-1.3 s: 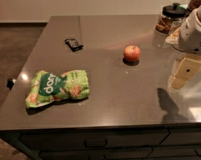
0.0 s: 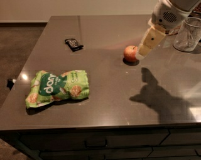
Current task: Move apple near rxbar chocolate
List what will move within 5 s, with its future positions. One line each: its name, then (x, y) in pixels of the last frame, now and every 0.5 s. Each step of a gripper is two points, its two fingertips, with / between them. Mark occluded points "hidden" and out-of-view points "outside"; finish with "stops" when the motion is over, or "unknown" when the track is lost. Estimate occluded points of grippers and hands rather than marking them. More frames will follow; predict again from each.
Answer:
red apple: (132, 54) (132, 54) (132, 54) (132, 54) (132, 54) (131, 53) (129, 52) (115, 43) (100, 38) (91, 41) (88, 43)
robot gripper: (139, 58)/(146, 29) (132, 57)/(140, 32) (129, 57)/(137, 36) (128, 60)/(135, 41) (128, 63)/(133, 45) (127, 60)/(131, 49) (125, 58)/(128, 49) (111, 49)/(114, 40) (96, 44)/(100, 35) (87, 46)/(91, 38) (84, 48)/(88, 40)

